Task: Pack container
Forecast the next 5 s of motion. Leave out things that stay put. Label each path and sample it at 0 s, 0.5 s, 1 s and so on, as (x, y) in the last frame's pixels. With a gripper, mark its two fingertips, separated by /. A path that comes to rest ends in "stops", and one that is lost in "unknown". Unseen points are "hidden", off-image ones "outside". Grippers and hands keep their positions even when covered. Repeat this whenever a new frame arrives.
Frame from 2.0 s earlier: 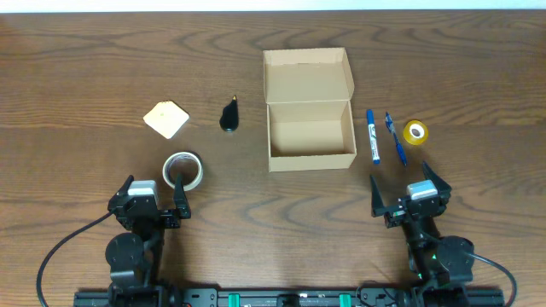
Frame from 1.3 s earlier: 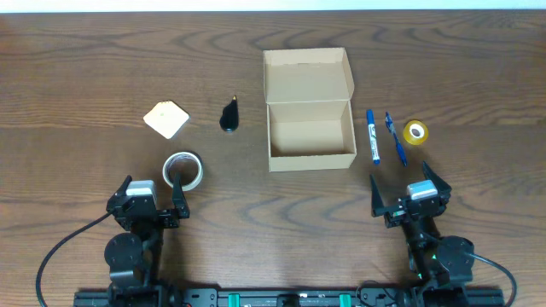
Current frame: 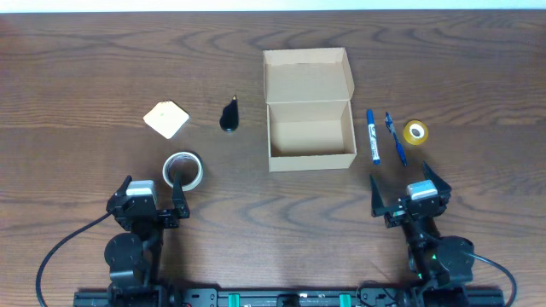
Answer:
robot's left gripper: (133, 178)/(177, 175) (133, 178)/(177, 175) (133, 177)/(177, 175) (133, 177)/(177, 175) (133, 178)/(177, 175) (133, 178)/(177, 175) (128, 174)/(173, 171) (116, 166)/(164, 162) (105, 145)/(156, 138) (91, 111)/(148, 107) (91, 104)/(150, 103)
robot's right gripper: (373, 177)/(420, 163) (373, 177)/(420, 163) (373, 177)/(420, 163) (373, 177)/(420, 163) (373, 177)/(420, 163) (373, 177)/(420, 163) (376, 172)/(424, 160) (392, 162)/(443, 155) (403, 124)/(460, 117) (406, 97)/(465, 89) (395, 107)/(452, 94)

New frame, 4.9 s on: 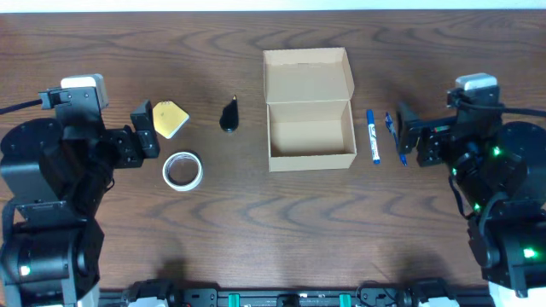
robot's left gripper: (91, 104)/(149, 103) (103, 113)/(160, 113) (104, 148)/(157, 138) (101, 141)/(153, 128) (97, 117)/(147, 103) (91, 112)/(141, 94) (94, 125)/(141, 104) (103, 123)/(150, 103) (94, 121)/(143, 102) (103, 113)/(149, 95) (102, 113)/(149, 96)
robot's right gripper: (398, 104)/(455, 93) (393, 108)/(448, 94) (386, 127)/(438, 116) (391, 114)/(445, 105) (384, 109)/(434, 102) (385, 74)/(435, 68) (385, 74)/(435, 70) (385, 78)/(436, 73) (392, 95)/(439, 89) (420, 98)/(471, 97) (421, 71)/(471, 68)

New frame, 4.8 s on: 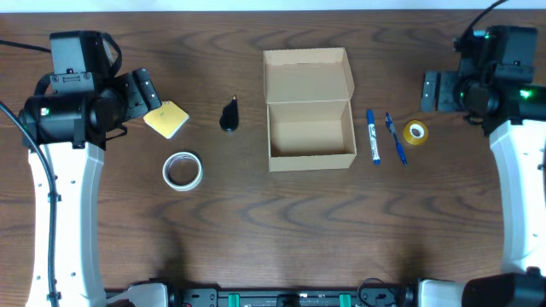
robot's left gripper: (101, 106)/(147, 89) (103, 136)/(150, 120) (113, 138)/(158, 124) (131, 156)/(174, 144) (149, 173)/(191, 163) (144, 180)/(186, 169) (149, 189)/(189, 175) (150, 173)/(188, 159) (149, 192)/(186, 176) (163, 188)/(189, 176) (166, 185)/(190, 173)
robot's right gripper: (425, 84)/(475, 84) (419, 72)/(469, 68) (431, 61)/(489, 56) (434, 60)/(493, 54) (436, 60)/(495, 55) (439, 64)/(499, 59) (440, 64)/(501, 60) (441, 64)/(501, 59) (446, 63)/(508, 59) stops

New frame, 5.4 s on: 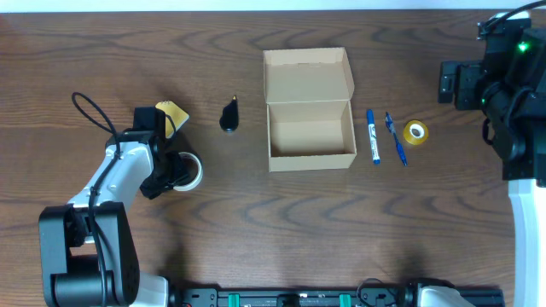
white tape roll: (183, 171) (183, 171) (183, 172) (186, 173) (186, 166) (190, 145) (211, 129) (239, 123) (266, 114) (287, 108) (291, 112)
robot's left gripper: (163, 189)/(181, 180) (167, 184)/(175, 180) (166, 183)/(174, 179) (170, 184)/(171, 183) (172, 182)/(173, 182) (172, 154)/(173, 154) (188, 129)/(189, 129) (223, 124)/(224, 124) (244, 121)/(245, 121) (273, 112)/(273, 113) (271, 121)/(272, 121)

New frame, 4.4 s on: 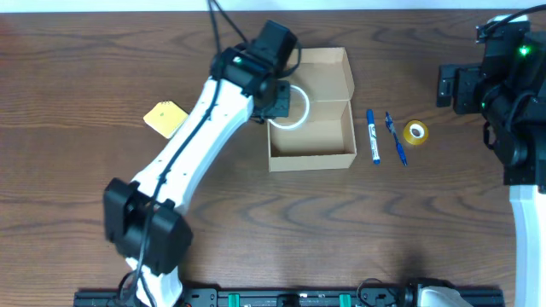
white tape roll: (287, 107) (290, 111) (294, 116) (298, 121) (295, 108) (293, 104) (297, 100) (298, 104) (311, 114) (305, 129) (294, 145)
robot's left gripper: (270, 108)/(271, 108) (271, 120)/(271, 120) (281, 122)/(282, 122) (279, 115)/(280, 116) (276, 105)/(277, 105) (275, 101)/(276, 101) (277, 96)/(278, 96) (279, 102)/(280, 102) (296, 110)/(297, 110) (286, 103)/(287, 104) (282, 102)/(283, 102)

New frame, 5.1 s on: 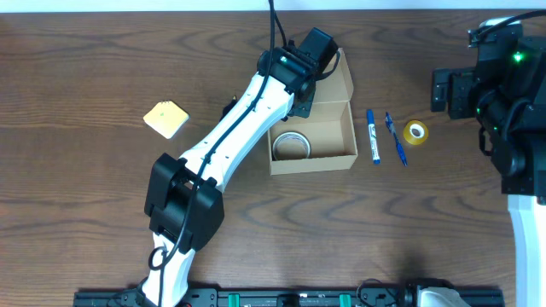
robot's left gripper: (283, 102)/(283, 102) (279, 100)/(300, 105) (292, 114)/(305, 119) (287, 116)/(292, 118) (286, 112)/(291, 115) (284, 122)/(287, 123) (285, 124)/(287, 125) (302, 122)/(303, 122) (273, 96)/(274, 97) (212, 84)/(213, 83) (182, 93)/(183, 93)

